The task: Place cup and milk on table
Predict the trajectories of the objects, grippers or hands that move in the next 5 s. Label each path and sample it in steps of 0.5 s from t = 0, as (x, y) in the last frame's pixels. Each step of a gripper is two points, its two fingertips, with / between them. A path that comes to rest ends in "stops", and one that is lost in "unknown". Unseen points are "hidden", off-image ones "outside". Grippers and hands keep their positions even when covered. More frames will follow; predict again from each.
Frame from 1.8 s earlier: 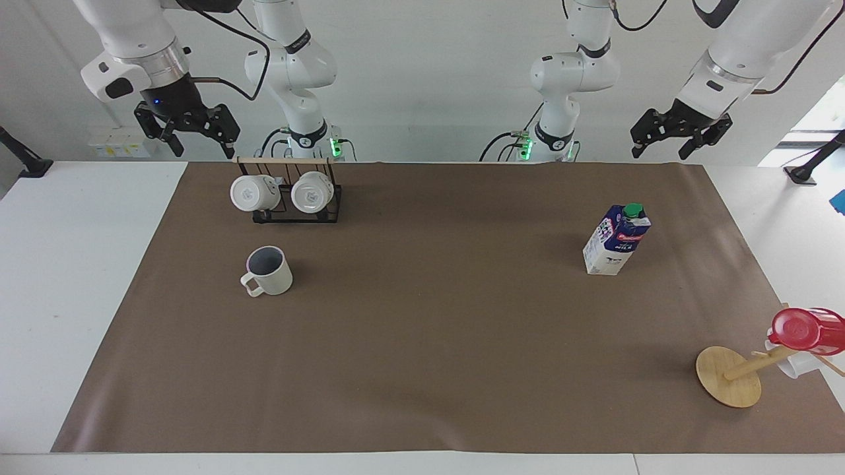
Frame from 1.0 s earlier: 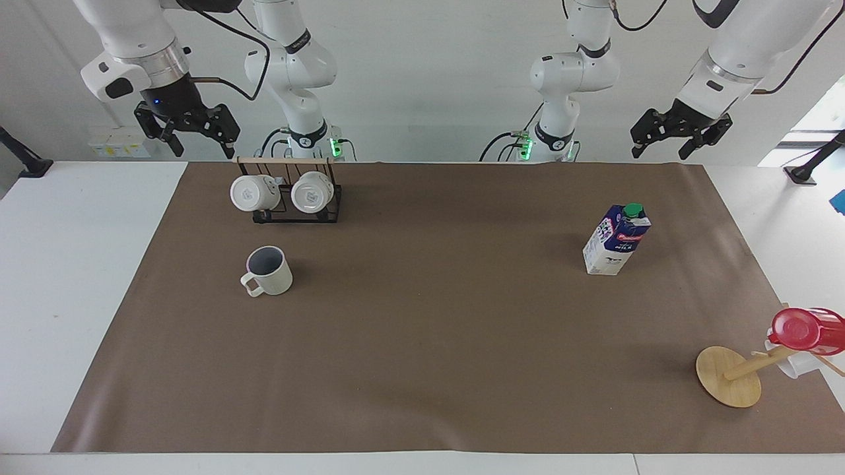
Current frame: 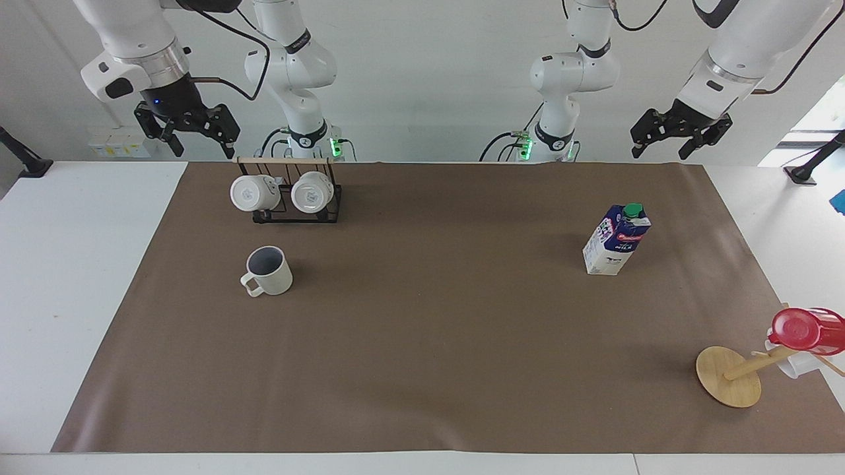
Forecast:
robot's right gripper: (181, 153)/(229, 155) (182, 153)/(229, 155) (181, 153)/(229, 156) (182, 153)/(229, 155) (182, 152)/(229, 155) (183, 160)/(230, 162) (195, 195)/(239, 197) (214, 242)/(255, 244) (219, 249)/(259, 251) (229, 253)/(269, 254) (257, 271)/(296, 270)

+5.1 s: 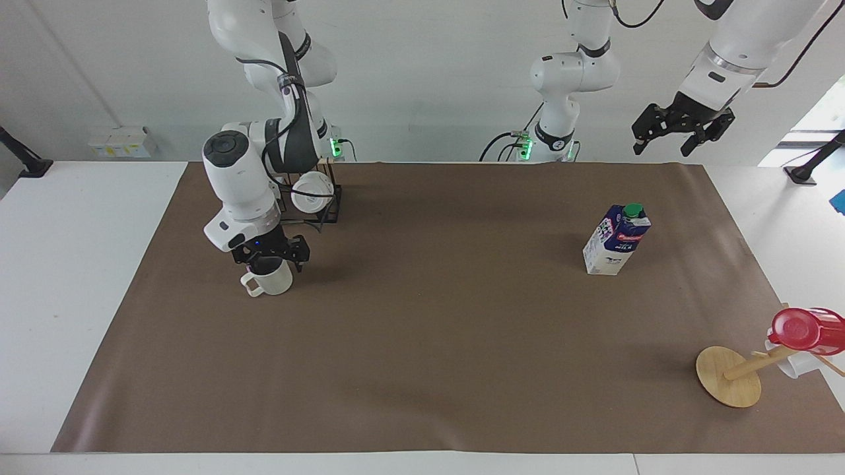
white mug with dark interior: (268, 270) (268, 270) (268, 270) (268, 283) (303, 277) (347, 268) (391, 260) (410, 259) (419, 260) stops
blue and white milk carton: (615, 240) (615, 240) (615, 240) (615, 240) (615, 240) (615, 240) (615, 240) (614, 240) (617, 242) (614, 246) (572, 239)
robot's left gripper: (640, 151)/(684, 152) (635, 154)/(679, 155) (633, 162)/(676, 163) (625, 174)/(667, 175) (619, 189)/(660, 189) (614, 203)/(653, 203) (606, 220)/(643, 220) (607, 222)/(642, 223) (619, 226)/(637, 228) (620, 230)/(638, 231) (583, 225)/(601, 225)
robot's right gripper: (258, 271)/(298, 270) (263, 270)/(300, 269) (273, 276)/(294, 275) (282, 280)/(284, 280) (311, 281)/(313, 281) (358, 271)/(359, 272) (405, 262)/(407, 263) (430, 259)/(432, 260) (433, 262)/(435, 263) (427, 260)/(445, 266) (394, 249)/(432, 258)

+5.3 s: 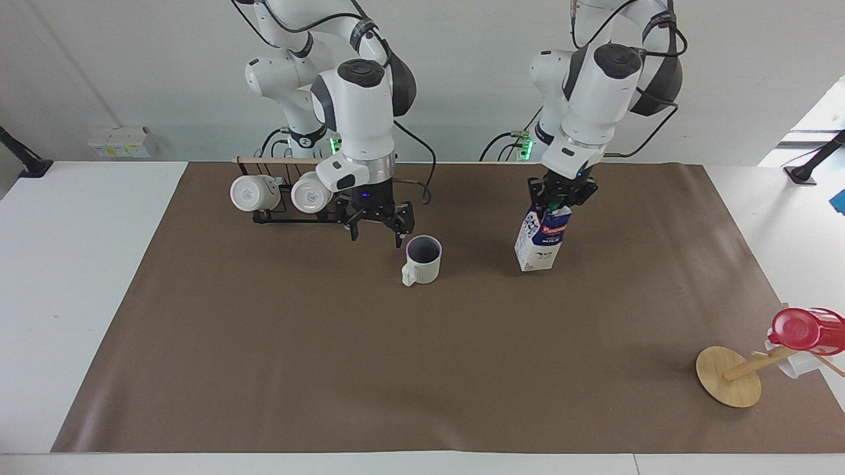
blue and white milk carton: (543, 235) (508, 233) (483, 238) stops
robot's left gripper: (542, 217)/(560, 216) (509, 209)/(527, 209) (480, 221)/(496, 220) (477, 224)/(493, 224) (476, 227)/(493, 226) (464, 222)/(501, 220) (502, 195)/(543, 194) (589, 179)/(634, 178) (623, 163)/(668, 161) (632, 160)/(678, 158) (638, 160)/(684, 158)
robot's right gripper: (357, 239)/(398, 246) (301, 222)/(343, 228) (242, 196)/(284, 204) (196, 189)/(237, 197) (174, 179)/(217, 184) (195, 175)/(241, 178) (170, 141)/(221, 142) (177, 140)/(227, 140) stops

